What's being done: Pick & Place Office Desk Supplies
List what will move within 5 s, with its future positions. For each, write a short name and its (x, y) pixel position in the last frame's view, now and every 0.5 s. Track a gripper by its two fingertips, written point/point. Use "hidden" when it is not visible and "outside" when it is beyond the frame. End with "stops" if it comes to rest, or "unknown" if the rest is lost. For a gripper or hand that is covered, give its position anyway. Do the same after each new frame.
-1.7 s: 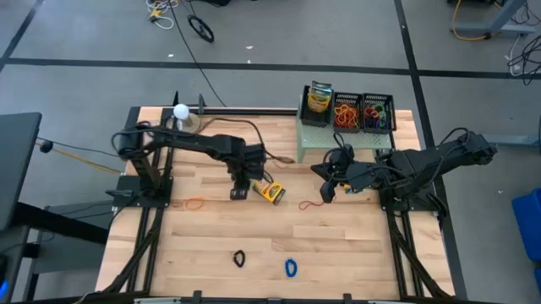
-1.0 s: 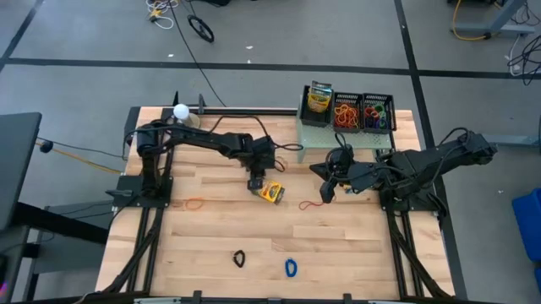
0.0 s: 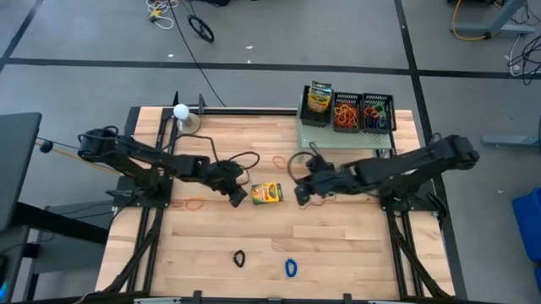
yellow crayon box: (267, 193) (267, 193) (267, 194) (265, 195) (268, 195) (270, 191) (269, 185) (269, 184) (269, 182) (273, 178) (279, 172)
robot's left gripper: (245, 193)/(247, 195) (250, 196)/(250, 197) (245, 200)/(245, 201) (245, 201)/(245, 201) (245, 203)/(246, 206) (253, 183)/(255, 190) (256, 180)/(258, 188) (258, 183)/(259, 189) (257, 184)/(258, 189) (263, 178)/(263, 183) (268, 170)/(268, 176)
robot's right gripper: (296, 181)/(297, 181) (278, 193)/(284, 192) (272, 192)/(277, 191) (275, 191)/(275, 191) (278, 186)/(278, 186) (279, 184)/(279, 184) (276, 178)/(276, 178) (275, 178)/(275, 178) (274, 177)/(275, 174) (284, 170)/(290, 162) (287, 168)/(291, 158)

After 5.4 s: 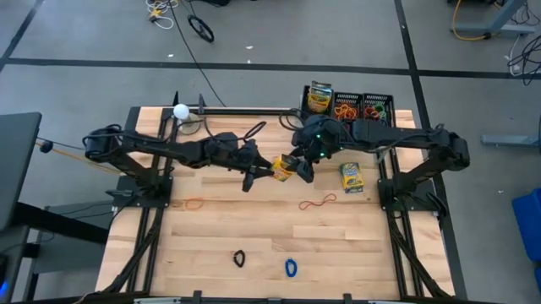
yellow crayon box: (283, 167) (289, 165) (317, 113) (320, 110) (323, 107) (325, 106) stops
robot's left gripper: (274, 166)/(274, 172) (280, 162)/(280, 169) (276, 148)/(278, 157) (276, 149)/(278, 157) (276, 150)/(278, 157) (276, 152)/(278, 159) stops
robot's right gripper: (286, 170)/(289, 158) (292, 164)/(293, 158) (318, 118)/(320, 113) (320, 108)/(321, 103) (327, 111)/(328, 106) (326, 109)/(326, 104) (327, 109)/(327, 101) (325, 105)/(326, 96) (327, 100)/(329, 91) (333, 98)/(337, 89) (378, 100)/(379, 100)

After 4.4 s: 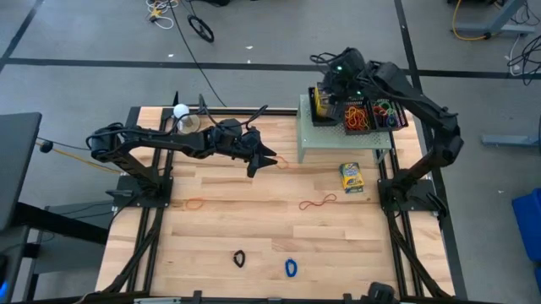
robot's left gripper: (276, 155)/(277, 162) (276, 155)/(277, 161) (276, 162)/(277, 167) (277, 163)/(277, 168) (277, 163)/(277, 168) (277, 164)/(277, 169) (275, 167)/(275, 170) (270, 169)/(270, 169) stops
robot's right gripper: (329, 98)/(333, 90) (376, 97)/(376, 97) (376, 110)/(376, 110) (375, 116)/(376, 116) (371, 119)/(371, 119) (372, 117)/(373, 117) (339, 118)/(340, 117) (322, 128)/(324, 119) (320, 124)/(320, 121) (318, 126)/(318, 124) (315, 130)/(315, 129)

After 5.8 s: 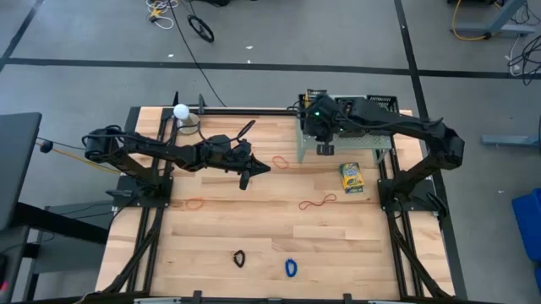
robot's left gripper: (270, 169)/(270, 169) (270, 169)/(270, 170) (270, 170)/(270, 170) (270, 170)/(270, 170) (270, 169)/(270, 170) (270, 171)/(270, 171) (270, 171)/(270, 171) (270, 168)/(270, 169) (265, 184)/(265, 184) (239, 230)/(240, 232) (234, 249)/(238, 254)
robot's right gripper: (314, 134)/(314, 128) (341, 123)/(342, 120) (338, 118)/(338, 118) (335, 115)/(335, 114) (380, 111)/(380, 111) (370, 117)/(371, 117) (365, 117)/(366, 117) (361, 115)/(361, 115) (335, 162)/(335, 161) (333, 176)/(333, 176) (330, 176)/(330, 176)

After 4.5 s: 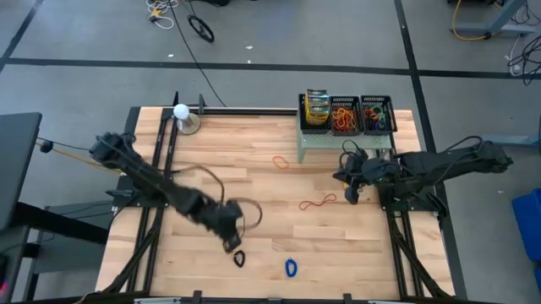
black hair tie: (239, 258) hidden hidden hidden hidden hidden hidden hidden (269, 210) (276, 191) (277, 184)
robot's left gripper: (239, 230)/(240, 232) (234, 249)/(238, 254) (241, 246)/(245, 251) (241, 242)/(244, 248) (240, 237)/(244, 247) (240, 241)/(242, 249) (239, 244)/(240, 250) (247, 233)/(247, 234) (266, 204)/(266, 205) (273, 188)/(273, 188) (273, 181)/(273, 182)
robot's right gripper: (333, 176)/(333, 176) (330, 176)/(330, 176) (330, 176)/(330, 176) (330, 176)/(330, 176) (330, 176)/(330, 176) (330, 176)/(330, 175) (329, 176)/(330, 175) (329, 176)/(330, 175) (317, 184)/(317, 184) (285, 192)/(288, 188) (282, 191)/(285, 186)

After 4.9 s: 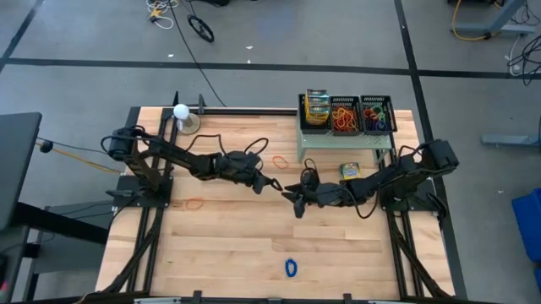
black hair tie: (276, 184) (277, 182) (286, 178) (301, 174) (352, 145) (366, 123) hidden hidden hidden hidden hidden
robot's left gripper: (273, 182)/(273, 182) (274, 180)/(274, 180) (277, 177)/(277, 178) (271, 173)/(273, 177) (271, 172)/(273, 176) (271, 172)/(273, 176) (271, 171)/(272, 176) (269, 170)/(271, 174) (268, 163)/(271, 166) (274, 155)/(278, 157) (272, 161)/(272, 161)
robot's right gripper: (282, 194)/(285, 189) (280, 186)/(283, 182) (281, 185)/(281, 184) (298, 179)/(299, 179) (352, 136)/(353, 135) (379, 111)/(380, 111) (379, 111)/(387, 109) (383, 104)/(389, 102) (362, 121)/(363, 120) (356, 118)/(356, 118) (356, 117)/(356, 117)

